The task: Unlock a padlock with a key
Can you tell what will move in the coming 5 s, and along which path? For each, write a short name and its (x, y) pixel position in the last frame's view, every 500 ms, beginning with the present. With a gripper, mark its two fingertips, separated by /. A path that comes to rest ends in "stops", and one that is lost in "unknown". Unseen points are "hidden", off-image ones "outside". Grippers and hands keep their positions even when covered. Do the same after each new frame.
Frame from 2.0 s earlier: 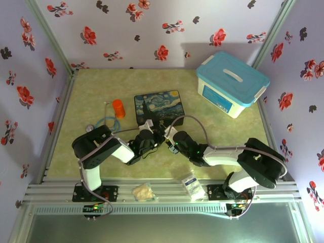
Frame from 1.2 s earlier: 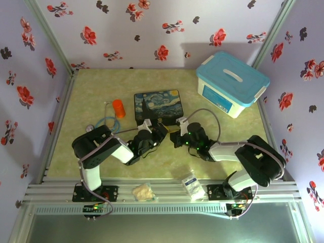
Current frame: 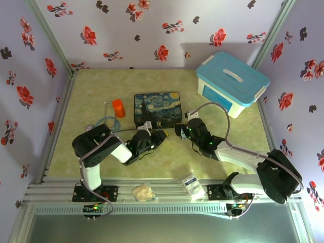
Starry Night box: (158, 110) (157, 110) (154, 110) (150, 113) (148, 115) (148, 115) (148, 115) (148, 115) (148, 115) (149, 115) (151, 116)
small metal key: (168, 137) (164, 141) hidden hidden hidden hidden hidden (158, 144) (159, 144) hidden (163, 143)
robot's left gripper: (166, 134)/(167, 133) (161, 135)/(162, 135) (156, 136)/(157, 136) (156, 137)/(158, 137) (156, 140)/(160, 141) (158, 140)/(164, 142) (147, 136)/(158, 136) (135, 133)/(147, 131) (134, 133)/(145, 130) (133, 131)/(144, 128) (130, 128)/(142, 125)
robot's right gripper: (178, 125)/(186, 123) (180, 124)/(187, 123) (182, 124)/(188, 124) (182, 125)/(188, 125) (183, 125)/(189, 124) (182, 126)/(188, 126) (173, 131)/(181, 130) (159, 135)/(166, 134) (159, 137)/(166, 136) (161, 137)/(163, 137) (162, 136)/(164, 136)

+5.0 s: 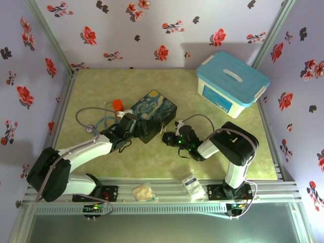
Starry Night box: (151, 116) (157, 112) (158, 111) (158, 111) (158, 108) (158, 106) stops
brass padlock: (165, 135) (166, 132) (169, 129) (171, 126) (175, 129) (179, 133) (187, 137) (194, 140) stops
small metal key: (163, 143) (162, 139) hidden hidden hidden (176, 139) (184, 143) (193, 147) stops
robot's left gripper: (130, 128)/(142, 125) (135, 122)/(145, 119) (136, 120)/(146, 118) (137, 120)/(146, 118) (135, 118)/(145, 116) (134, 111)/(144, 109) (132, 103)/(143, 101) (125, 97)/(139, 96) (99, 123)/(118, 122) (83, 121)/(102, 117) (84, 121)/(101, 117)
robot's right gripper: (162, 136)/(164, 136) (163, 133)/(163, 134) (163, 127)/(164, 127) (168, 124)/(169, 125) (173, 124)/(174, 125) (176, 135)/(177, 136) (188, 141)/(191, 142) (197, 141)/(204, 143) (208, 120)/(227, 123) (223, 120)/(241, 125) (222, 113)/(239, 118)

